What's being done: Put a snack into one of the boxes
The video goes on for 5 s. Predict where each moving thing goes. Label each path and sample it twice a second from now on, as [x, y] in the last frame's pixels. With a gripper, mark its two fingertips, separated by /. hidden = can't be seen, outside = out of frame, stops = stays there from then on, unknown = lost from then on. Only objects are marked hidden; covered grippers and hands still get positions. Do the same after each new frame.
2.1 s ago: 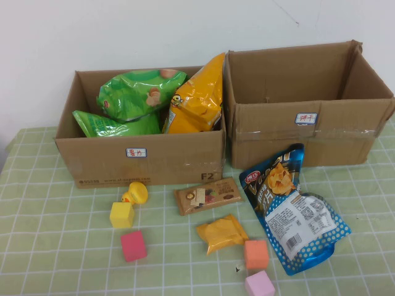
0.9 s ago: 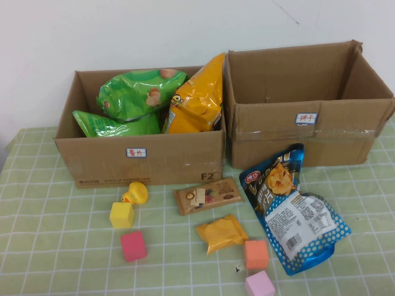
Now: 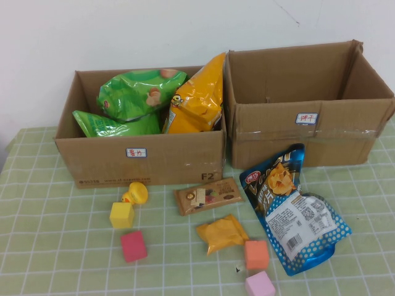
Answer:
blue chip bag: [294, 211] [294, 211] [294, 211] [294, 211] [287, 208] [279, 204] [244, 141] [162, 54] [128, 74] [125, 92] [125, 92]
brown snack bar: [207, 196] [207, 196] [207, 196] [207, 196] [202, 197] [195, 198] stops
orange cube: [256, 254] [256, 254] [256, 254] [256, 254] [252, 256] [248, 258] stops
right gripper: outside outside [378, 184]/[377, 164] [307, 194]/[314, 178] [283, 196]/[290, 184] [271, 197]/[276, 186] [239, 136]/[244, 128] [159, 52]/[164, 47] [128, 76]/[126, 61] [122, 48]/[119, 30] [177, 85]/[174, 62]

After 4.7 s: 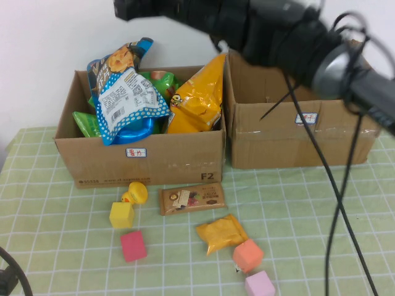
small orange snack packet: [222, 233] [222, 233] [222, 233] [222, 233] [222, 233] [222, 233] [222, 233] [222, 233] [227, 228] [246, 192] [307, 62]
left gripper: outside outside outside outside [119, 253]/[115, 207] [202, 242]/[201, 211] [214, 249]/[212, 216] [226, 255]/[223, 222] [233, 248]/[229, 221] [253, 213]/[247, 191] [303, 92]/[296, 70]
right gripper: [117, 15]/[115, 2] [217, 131]/[214, 102] [315, 164]/[317, 133] [373, 183]/[379, 151] outside outside outside outside outside outside outside

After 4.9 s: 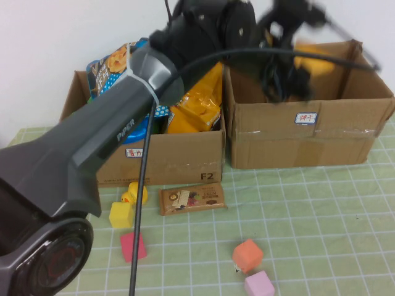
brown snack bar: [192, 199] [192, 199] [192, 199] [192, 199] [192, 199] [192, 199] [192, 199] [192, 199] [212, 213] [225, 223] [225, 223]
left gripper: [307, 94]/[300, 73] [287, 87]/[279, 59] [266, 80]/[258, 46] [243, 140]/[233, 109] [193, 220]/[182, 198] [156, 206]/[152, 199] [175, 205]/[173, 198] [190, 208]/[187, 200] [207, 224]/[205, 211] [222, 232]/[222, 219] [233, 231]/[234, 222]

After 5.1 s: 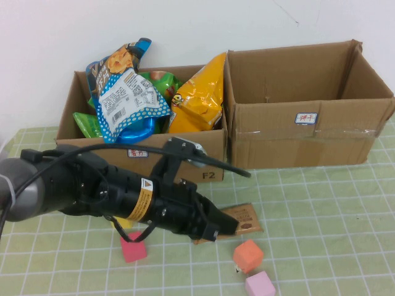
brown snack bar: [225, 223] [225, 223] [225, 223] [225, 223] [225, 223] [225, 223] [227, 226] [233, 208] [304, 122] hidden hidden
left gripper: [235, 231]/[236, 223] [215, 241]/[212, 231] [195, 251]/[188, 240] [189, 256]/[181, 241] [205, 251]/[200, 231] [220, 246]/[218, 221] [225, 246]/[224, 219] [232, 225]/[230, 202] [293, 146]/[298, 122] [300, 118]/[304, 93] [292, 107]/[291, 81]

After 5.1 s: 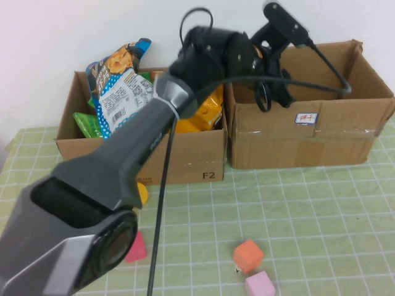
left gripper: [290, 104]/[289, 79] [275, 54]/[257, 57] outside outside outside outside outside outside outside outside outside

